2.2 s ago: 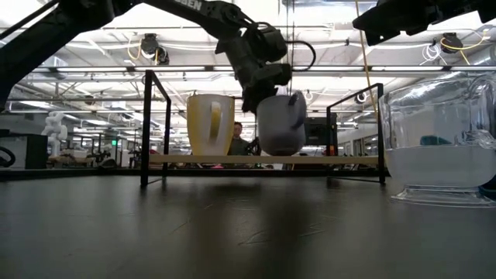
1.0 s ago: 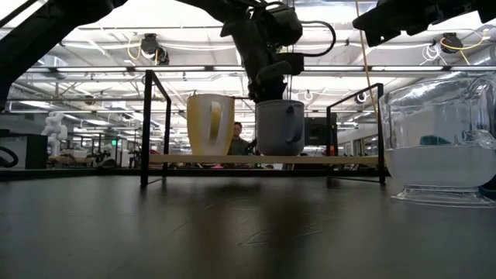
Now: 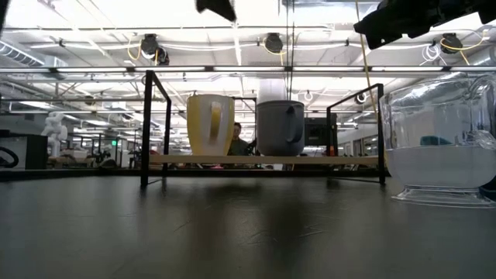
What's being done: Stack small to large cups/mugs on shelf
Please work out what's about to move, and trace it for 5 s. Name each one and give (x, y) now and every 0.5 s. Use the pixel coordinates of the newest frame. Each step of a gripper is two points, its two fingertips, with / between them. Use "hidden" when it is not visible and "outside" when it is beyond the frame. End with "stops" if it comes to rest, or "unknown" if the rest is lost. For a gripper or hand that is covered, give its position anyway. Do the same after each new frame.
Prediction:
left gripper: (235, 21)/(233, 21) (177, 10)/(175, 9) (139, 34)/(139, 33) (126, 62)/(125, 60) (121, 75)/(121, 72) (120, 77)/(120, 75) stops
right gripper: (353, 28)/(354, 26) (353, 25)/(354, 23) (352, 21)/(353, 18) (351, 19)/(352, 17) (350, 21)/(350, 18) (351, 12)/(351, 10) (358, 13)/(352, 6) (368, 22)/(351, 6) (384, 42)/(360, 26) (412, 78)/(382, 77) (426, 102)/(395, 110)

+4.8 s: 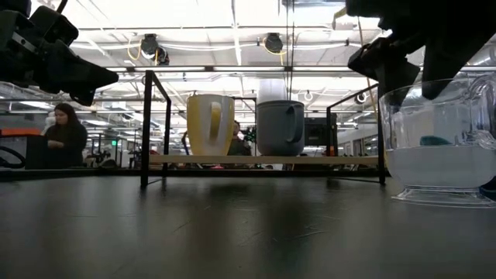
clear footed glass mug: (440, 139) (440, 139) (442, 140) (429, 142) (405, 101) (394, 53) (401, 95) (344, 81) (349, 66) (350, 106) (344, 117)
right gripper: (428, 99)/(395, 107) (424, 106)/(394, 114) (420, 123)/(395, 126) (383, 126)/(379, 124) (368, 92)/(365, 91) (380, 45)/(376, 43) (391, 85)/(386, 83) (347, 74)/(342, 70) (346, 57)/(342, 56) (341, 94)/(338, 92) (334, 105)/(331, 104)

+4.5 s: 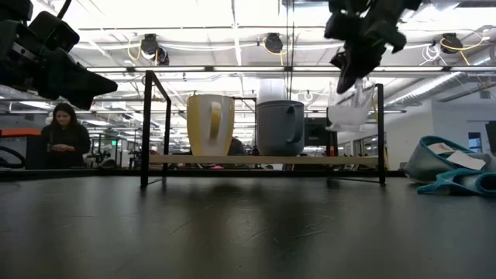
clear footed glass mug: (350, 106) (344, 117) (339, 127) (333, 132) (329, 133) (326, 133) (323, 134) stops
left gripper: (119, 87)/(118, 84) (118, 87)/(117, 85) (118, 88)/(117, 86) (118, 89)/(117, 86) (118, 89)/(117, 87) (117, 91)/(117, 89) (117, 93)/(116, 90) (117, 89)/(116, 87) (118, 67)/(117, 65) (112, 59)/(111, 57) (108, 58)/(108, 56)
right gripper: (341, 94)/(338, 92) (334, 105)/(331, 104) (327, 117)/(324, 115) (322, 122)/(319, 120) (318, 122)/(316, 121) (314, 120)/(312, 119) (312, 119)/(312, 117) (307, 102)/(310, 101) (312, 37)/(314, 37) (355, 10)/(357, 9) (375, 35)/(376, 33)

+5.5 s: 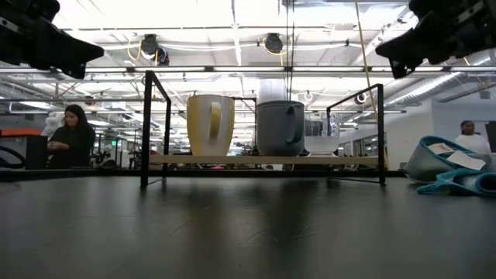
right gripper: (375, 51)/(376, 49) (387, 64)/(387, 61) (390, 59)/(391, 57) (392, 53)/(393, 51) (392, 45)/(393, 43) stops

